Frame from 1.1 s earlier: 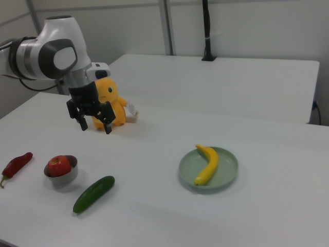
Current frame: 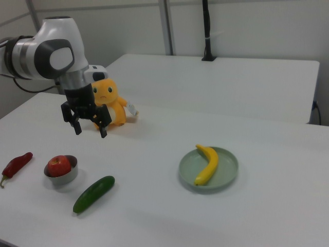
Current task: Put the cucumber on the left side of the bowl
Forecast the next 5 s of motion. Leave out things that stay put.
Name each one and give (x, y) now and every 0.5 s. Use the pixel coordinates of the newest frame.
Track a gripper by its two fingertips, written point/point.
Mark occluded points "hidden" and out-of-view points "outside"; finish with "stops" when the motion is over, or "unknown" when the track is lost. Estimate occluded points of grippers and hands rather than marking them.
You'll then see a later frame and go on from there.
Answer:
green cucumber: (94, 193) (94, 193) (94, 193) (95, 193) (96, 193) (98, 171) (100, 142) (78, 137) (51, 137) (46, 145) (47, 155)
gripper: (103, 136)/(80, 134) (99, 162)/(77, 156) (104, 184)/(86, 175) (107, 192)/(89, 183) (104, 194)/(95, 189) (108, 181)/(99, 176) (110, 141)/(103, 135) (83, 135)/(76, 129) (57, 136)/(49, 131) (46, 151)/(37, 146) (48, 154)/(39, 150)

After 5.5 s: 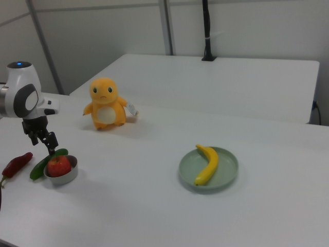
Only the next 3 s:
gripper: (51, 154)/(36, 145) (54, 143)/(38, 134) (73, 134)/(54, 130) (96, 138)/(78, 133) (110, 137)/(93, 131) stops

